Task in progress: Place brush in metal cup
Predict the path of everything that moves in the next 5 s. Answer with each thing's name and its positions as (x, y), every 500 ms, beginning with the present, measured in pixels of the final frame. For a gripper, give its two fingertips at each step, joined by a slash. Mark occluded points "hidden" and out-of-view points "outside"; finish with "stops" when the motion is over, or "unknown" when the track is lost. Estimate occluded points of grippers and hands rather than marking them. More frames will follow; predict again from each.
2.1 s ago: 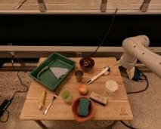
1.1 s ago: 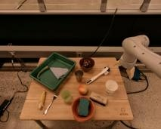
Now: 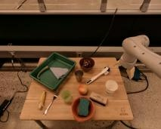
white dish brush: (99, 75) (99, 75) (99, 75) (99, 75) (99, 75) (99, 75) (99, 75) (99, 75) (100, 77) (99, 75) (97, 70)
robot's right gripper: (128, 79)/(113, 69) (128, 78)/(113, 68) (119, 73)/(106, 65) (113, 75)/(100, 68) (111, 77)/(98, 69) (109, 78)/(97, 71) (107, 80)/(95, 72) (103, 80)/(94, 75) (99, 79)/(97, 77) (99, 74)/(99, 74) (98, 71)/(98, 70)

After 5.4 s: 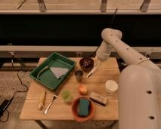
white dish brush: (96, 67) (90, 71) (84, 74) (77, 73) (77, 73) (79, 73) (80, 73) (79, 78) (83, 83) stops
red-yellow apple: (83, 90) (83, 90) (83, 90) (83, 90) (83, 90) (83, 90) (83, 90) (83, 90) (85, 90) stops
robot's right gripper: (96, 70)/(95, 69) (91, 73)/(90, 72) (84, 76)/(83, 76) (77, 74)/(76, 73) (77, 74)/(76, 74) (81, 74)/(78, 72) (85, 76)/(73, 72) (84, 78)/(69, 72) (84, 78)/(70, 72) (88, 76)/(74, 70) (96, 79)/(81, 72)

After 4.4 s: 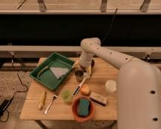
robot's right gripper: (87, 77)/(72, 71) (95, 77)/(81, 70) (93, 83)/(78, 77) (90, 86)/(75, 81) (89, 86)/(73, 83) (89, 85)/(73, 84) (89, 84)/(74, 83) stops

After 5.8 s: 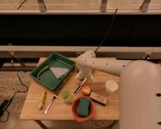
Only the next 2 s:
robot's right gripper: (91, 84)/(76, 82) (88, 88)/(72, 87) (86, 89)/(71, 88) (86, 89)/(76, 88) (82, 88)/(81, 88)

